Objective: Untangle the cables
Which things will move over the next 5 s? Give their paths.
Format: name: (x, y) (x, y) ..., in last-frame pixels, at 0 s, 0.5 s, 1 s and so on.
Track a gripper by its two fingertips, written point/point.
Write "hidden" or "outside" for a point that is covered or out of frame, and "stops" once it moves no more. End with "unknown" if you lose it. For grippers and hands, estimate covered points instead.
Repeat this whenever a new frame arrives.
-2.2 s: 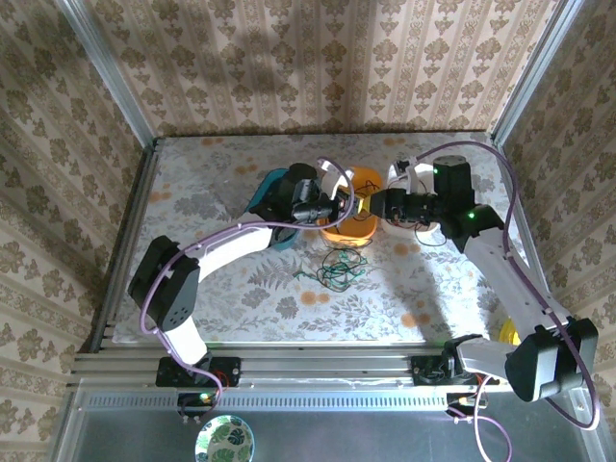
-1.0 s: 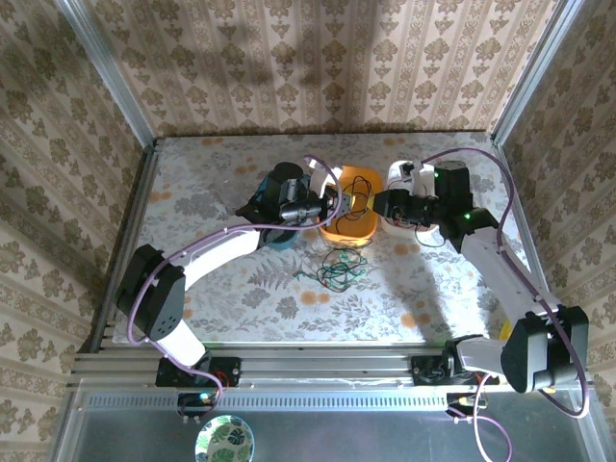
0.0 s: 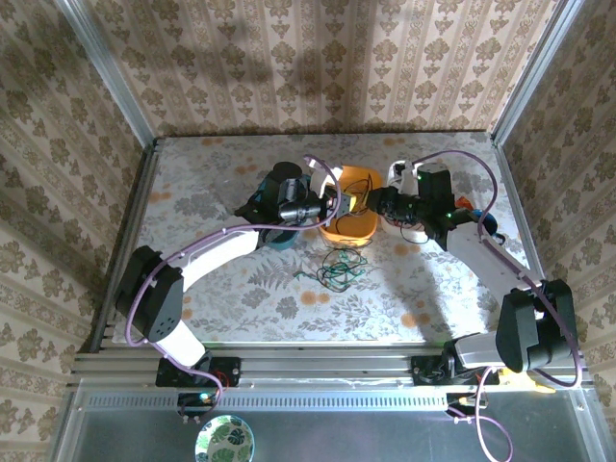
black cable: (344, 257) (344, 257) (344, 257) (344, 257) (344, 257) (344, 257) (345, 257) (346, 258) (350, 252) (352, 234) (351, 187)
black cable: (339, 271) (339, 271) (339, 271) (339, 271) (339, 271) (339, 271) (339, 272) (341, 272) (349, 270) (355, 266) (355, 264)
green cable: (325, 274) (325, 274) (325, 274) (325, 274) (325, 274) (325, 274) (325, 274) (325, 274) (336, 270) stops
green cable: (340, 273) (340, 273) (340, 273) (340, 273) (340, 273) (340, 273) (340, 274) (341, 274) (351, 274) (357, 271) (357, 269)
green cable: (350, 268) (350, 268) (350, 268) (350, 268) (350, 268) (350, 268) (351, 268) (353, 268) (361, 269) (366, 268) (367, 264)
robot's left gripper: (354, 199)/(355, 199) (346, 199)/(347, 199) (331, 178)/(331, 178) (333, 184)/(334, 184) (343, 197)/(352, 199) (327, 215)/(345, 229) (332, 241)/(344, 260) (339, 247)/(343, 255) (346, 239)/(347, 239) (345, 214)/(346, 214) (338, 172)/(339, 172)
robot's right gripper: (364, 199)/(368, 201) (394, 210)/(396, 212) (422, 212)/(434, 223) (426, 203)/(440, 212) (408, 210)/(422, 216) (370, 236)/(384, 238) (384, 227)/(397, 232) (384, 227)/(397, 231) (384, 228)/(397, 232) (387, 226)/(402, 231) (409, 224)/(425, 231)

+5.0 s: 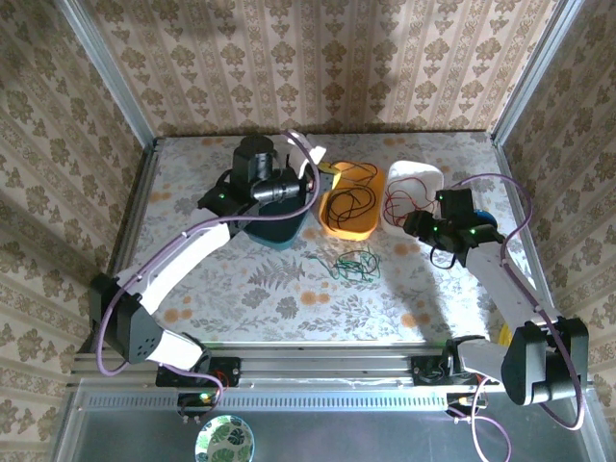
black cable: (351, 187) (348, 171) (350, 186) (352, 196) stops
black cable: (355, 264) (355, 264) (355, 264) (355, 264) (355, 264) (355, 264) (360, 259) (365, 253) (374, 247) (411, 239) (453, 225)
green cable: (357, 269) (357, 269) (357, 269) (357, 269) (357, 269) (357, 269) (362, 267) (367, 265) (369, 262) (363, 261) (359, 276)
green cable: (367, 264) (367, 264) (367, 264) (367, 264) (367, 264) (367, 264) (371, 261) (375, 259) (378, 256) (377, 254) (378, 263)
robot's left gripper: (339, 174)/(339, 174) (335, 141)/(335, 142) (343, 157)/(343, 157) (335, 184)/(356, 194) (334, 229)/(351, 245) (338, 241)/(354, 259) (338, 250)/(353, 268) (335, 255)/(346, 267) (341, 256)/(341, 256) (337, 259)/(338, 259) (335, 261)/(336, 261)
robot's right gripper: (409, 224)/(425, 231) (406, 223)/(422, 231) (406, 224)/(421, 231) (382, 240)/(398, 242) (376, 260)/(384, 260) (375, 265)/(383, 264) (376, 259)/(377, 259) (382, 232)/(382, 233) (412, 220)/(413, 220) (468, 223)/(469, 223) (492, 191)/(493, 192)

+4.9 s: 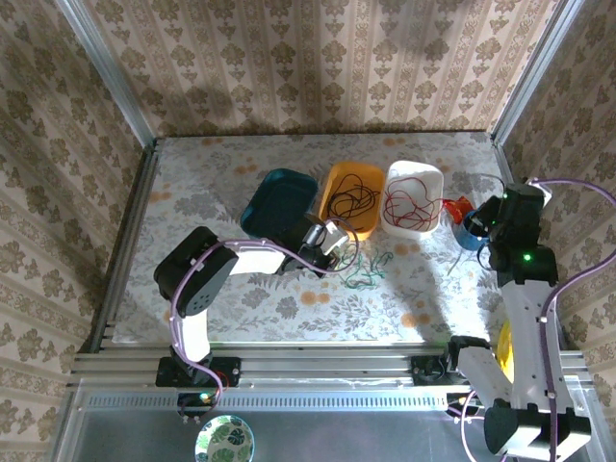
black cable: (465, 236) (403, 180) (374, 172) (360, 196) stops
green cable: (345, 262) (344, 263) (342, 263) (342, 263) (342, 262) (342, 262) (342, 261) (338, 256) (298, 196) (281, 193) (279, 195)
robot's left gripper: (336, 260)/(336, 261) (324, 252)/(339, 266) (295, 221)/(318, 232) (297, 227)/(320, 237) (308, 234)/(329, 248) (332, 255)/(340, 264) (336, 259)/(337, 260) (336, 252)/(336, 253) (290, 205)/(290, 205) (311, 212)/(329, 225) (335, 263)/(344, 276)
robot's right gripper: (496, 205)/(497, 206) (453, 141)/(453, 141) (394, 158)/(395, 158) (367, 183)/(370, 183) (370, 183)/(389, 185) (374, 209)/(392, 210) (361, 270)/(376, 268) (360, 273)/(374, 270) (369, 246)/(384, 243) (368, 254)/(384, 252) (370, 256)/(385, 253)

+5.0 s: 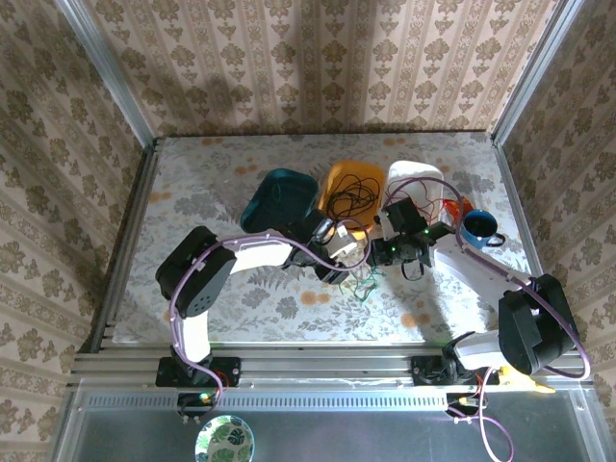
green cable: (351, 281) (350, 280) (341, 269) (339, 253) (337, 237) (315, 197) (302, 198) (289, 198) (282, 199) stops
green cable: (373, 269) (372, 275) (376, 278) (382, 273) (388, 267) (391, 265) stops
robot's left gripper: (336, 262)/(345, 275) (342, 269)/(342, 270) (331, 256)/(331, 257) (324, 237)/(325, 237) (322, 235)/(323, 236) (281, 197)/(282, 197) (263, 200)/(264, 200) (292, 192)/(321, 203) (347, 238)/(367, 259) stops
robot's right gripper: (369, 256)/(385, 253) (367, 278)/(382, 275) (369, 276)/(383, 275) (369, 264)/(386, 263) (382, 228)/(401, 229) (386, 229)/(405, 231) (386, 230)/(405, 232) (383, 246)/(403, 247) (388, 261)/(407, 262) (389, 256)/(406, 258) (394, 254)/(395, 254)

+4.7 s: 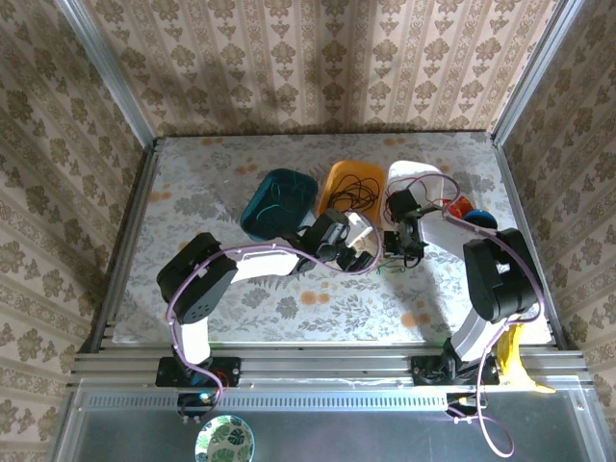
green cable: (390, 265) (383, 259) (366, 251) (363, 249) (360, 246) (353, 242) (355, 234) (357, 226) (357, 219) (350, 212) (345, 198)
robot's left gripper: (352, 236)/(371, 257) (349, 230)/(368, 251) (347, 216)/(361, 230) (359, 226)/(366, 236) (364, 234)/(367, 238) (361, 229)/(362, 229) (353, 208)/(354, 208) (355, 209)/(355, 209) (356, 210)/(357, 210) (332, 200)/(333, 200) (319, 199)/(320, 199)
robot's right gripper: (390, 255)/(399, 256) (390, 243)/(391, 243) (376, 234)/(376, 234) (368, 230)/(368, 230) (365, 226)/(365, 226) (363, 220)/(375, 222) (361, 227)/(373, 230) (358, 220)/(368, 223) (357, 218)/(359, 219) (379, 217)/(380, 218) (383, 211)/(393, 216)

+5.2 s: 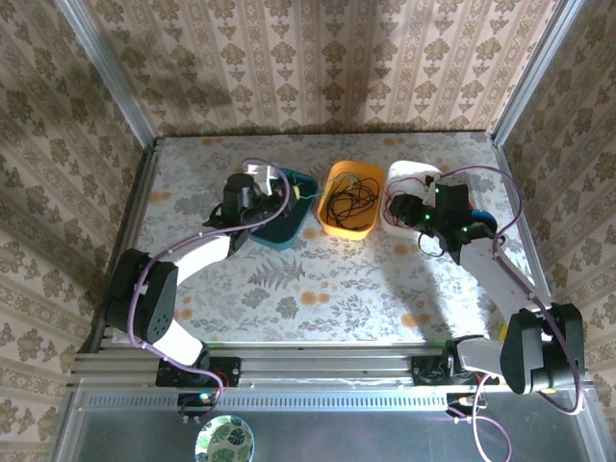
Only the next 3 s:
green cable: (330, 186) (288, 180) (287, 184) stops
robot's left gripper: (297, 190)/(298, 190) (264, 188)/(264, 188) (252, 194)/(279, 185) (197, 201)/(233, 192) (156, 252)/(190, 242) (169, 228)/(202, 221) (178, 222)/(211, 218)
robot's right gripper: (392, 205)/(404, 211) (393, 207)/(406, 214) (394, 208)/(407, 215) (418, 208)/(436, 215) (427, 212)/(461, 219) (414, 212)/(448, 213) (412, 212)/(446, 213)

